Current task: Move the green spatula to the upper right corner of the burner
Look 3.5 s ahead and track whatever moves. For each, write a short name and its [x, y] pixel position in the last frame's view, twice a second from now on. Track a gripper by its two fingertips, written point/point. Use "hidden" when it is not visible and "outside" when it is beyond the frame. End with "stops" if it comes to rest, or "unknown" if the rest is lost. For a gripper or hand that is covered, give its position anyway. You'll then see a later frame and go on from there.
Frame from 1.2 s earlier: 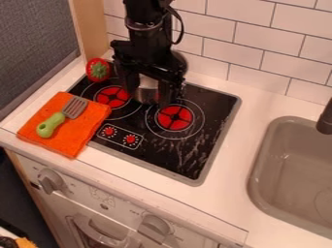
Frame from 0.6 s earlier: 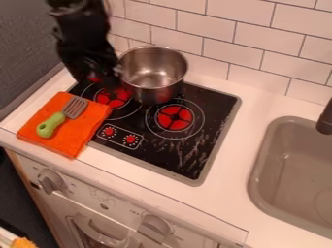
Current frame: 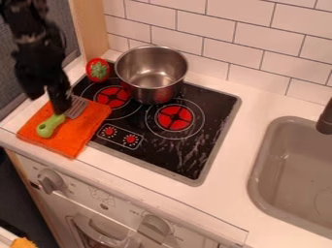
green-handled spatula: [63, 116] [63, 116] [62, 116] [57, 90] [85, 63] [179, 81] [208, 95] [216, 103]
black robot gripper: [34, 98]/[60, 113] [28, 118]/[51, 133] [29, 129]/[47, 140] [25, 111]/[41, 119] [56, 86]/[73, 93] [158, 101]/[176, 109] [184, 110]/[209, 121] [189, 114]/[219, 127]

